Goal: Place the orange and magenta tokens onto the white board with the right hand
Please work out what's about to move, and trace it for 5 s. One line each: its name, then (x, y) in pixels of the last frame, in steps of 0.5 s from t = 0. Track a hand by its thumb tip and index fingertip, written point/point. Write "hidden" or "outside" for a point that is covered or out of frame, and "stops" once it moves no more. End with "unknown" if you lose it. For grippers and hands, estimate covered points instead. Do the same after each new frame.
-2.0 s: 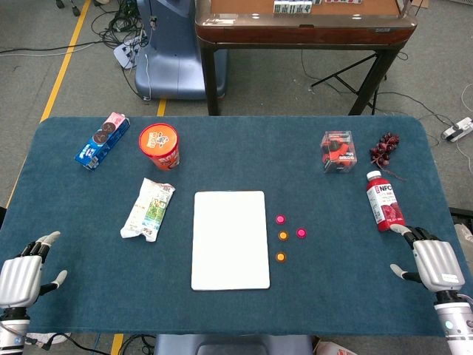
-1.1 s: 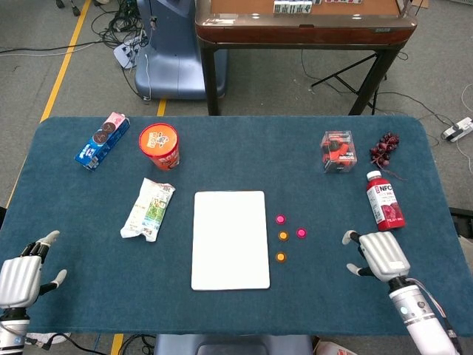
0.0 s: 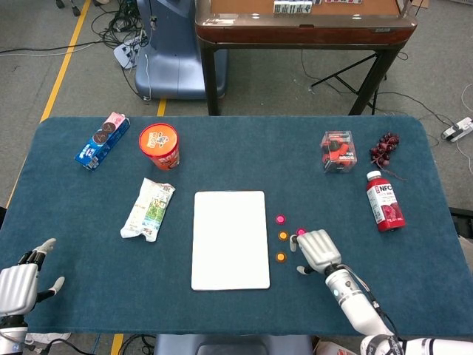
orange token: (281, 257) (281, 257) (281, 257) (281, 257) (281, 257) (280, 257) (280, 253) (260, 255) (257, 261) stops
right robot hand: (298, 268)/(293, 250) (291, 266)/(286, 249) (287, 266)/(283, 249) (284, 264)/(281, 250) (282, 263)/(280, 251) (282, 263)/(279, 251) (282, 258)/(280, 246) (264, 261)/(260, 248) (264, 262)/(259, 247) (282, 254)/(278, 239) (292, 247)/(289, 232)

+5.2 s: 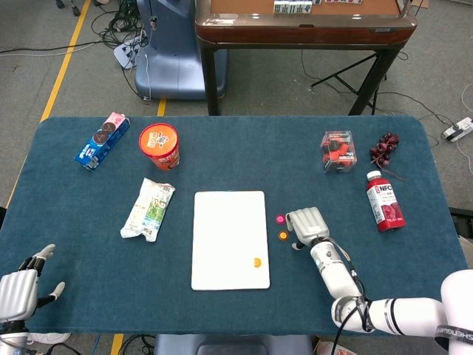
orange token: (283, 236) (283, 236) (283, 236) (283, 236) (284, 237) (274, 237) (247, 249) (238, 259) (236, 265) stops
right robot hand: (293, 246)/(290, 230) (287, 244)/(283, 226) (285, 244)/(281, 227) (284, 243)/(281, 228) (285, 243)/(282, 230) (274, 244)/(272, 231) (250, 256)/(245, 243) (241, 266)/(234, 252) (241, 271)/(233, 256) (274, 254)/(267, 238) (308, 244)/(304, 227)

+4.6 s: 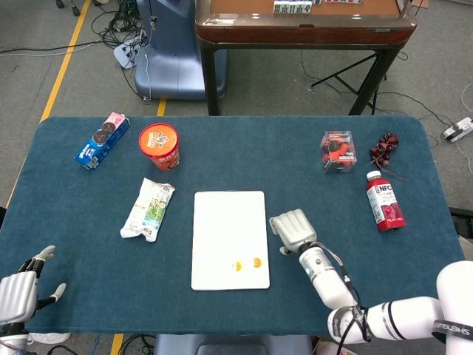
magenta token: hidden (301, 233) (301, 233) (301, 233) (301, 233) (300, 233) (294, 227) (269, 220) (257, 224) (252, 228) (252, 228)
right robot hand: (282, 249)/(276, 234) (314, 243)/(311, 225) (309, 242)/(306, 225) (304, 243)/(301, 226) (303, 241)/(300, 226) (302, 239)/(300, 226) (296, 234)/(293, 220) (271, 227)/(268, 214) (261, 227)/(254, 210) (267, 228)/(259, 207) (281, 228)/(277, 207)

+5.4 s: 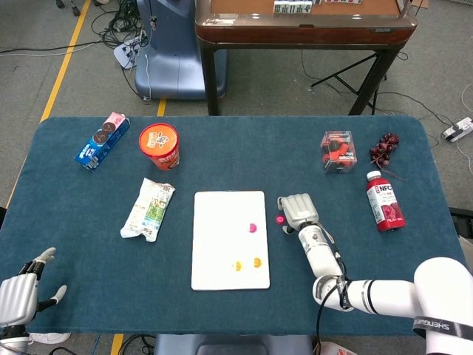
magenta token: (280, 220) (280, 220) (280, 220) (280, 221) (274, 218) (264, 216) (243, 222) (237, 226) stops
right robot hand: (284, 228)/(281, 209) (282, 228)/(279, 212) (282, 228)/(280, 213) (282, 228)/(280, 215) (276, 224)/(274, 212) (266, 222)/(263, 209) (246, 228)/(243, 215) (241, 232)/(237, 219) (239, 235)/(235, 221) (253, 229)/(249, 212) (273, 220)/(269, 203)

